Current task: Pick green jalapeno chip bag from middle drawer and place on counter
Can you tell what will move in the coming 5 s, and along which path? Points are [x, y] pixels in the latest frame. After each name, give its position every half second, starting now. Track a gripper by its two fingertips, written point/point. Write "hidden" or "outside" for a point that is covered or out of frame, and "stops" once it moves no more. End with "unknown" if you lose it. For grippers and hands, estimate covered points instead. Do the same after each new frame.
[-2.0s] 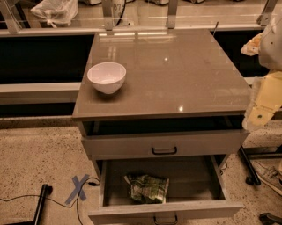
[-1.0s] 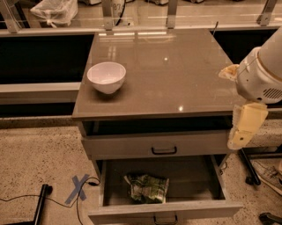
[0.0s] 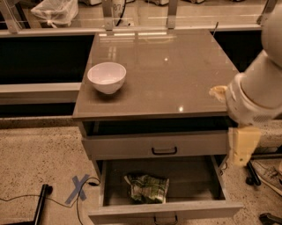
robot gripper with yellow fingers: [211, 91]/[238, 164] [207, 91]/[239, 164] [204, 103]/[239, 175] [199, 115]/[235, 185] [193, 118]/[229, 184] [172, 131]/[206, 191] [149, 149]/[181, 203] [145, 156]/[179, 207] [137, 163]/[176, 205] [129, 170]/[172, 202] [127, 171]/[173, 197]

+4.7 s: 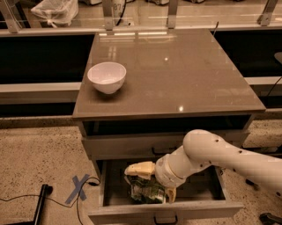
robot gripper with yellow fingers: [126, 172]/[171, 202] [128, 170]/[174, 194] [132, 168]/[179, 184] [137, 167]/[183, 177] [137, 167]/[183, 178] [140, 176]/[180, 183] [141, 180]/[176, 185] [141, 183]/[171, 187] [144, 186]/[166, 189] [147, 189]/[160, 190] [151, 192]/[154, 191]

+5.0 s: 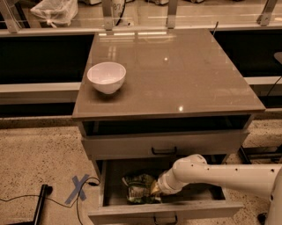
green jalapeno chip bag: [142, 189] [148, 187] [153, 184] [159, 181] [163, 177] [167, 173] [174, 166] [180, 154] [182, 134] [184, 110] [184, 87]
robot gripper with yellow fingers: [151, 192]/[154, 191] [155, 189]/[158, 190] [160, 186]/[162, 188] [165, 182]/[167, 186] [170, 179]/[171, 183] [175, 174]/[176, 178] [184, 166]/[185, 170] [191, 152]/[193, 157] [197, 130]/[199, 135] [197, 100]/[199, 106] [197, 76]/[199, 81]

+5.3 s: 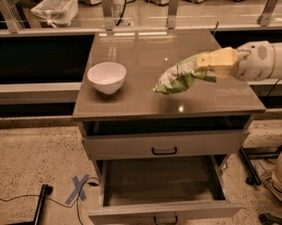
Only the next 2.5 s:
green jalapeno chip bag: [184, 73] [181, 69] [176, 73] [175, 75] [180, 76] [184, 77]
robot gripper with yellow fingers: [197, 62]/[199, 67] [191, 60]/[193, 65] [186, 64]/[188, 69] [184, 63]/[188, 72] [189, 55]/[197, 73] [193, 47]/[207, 73]

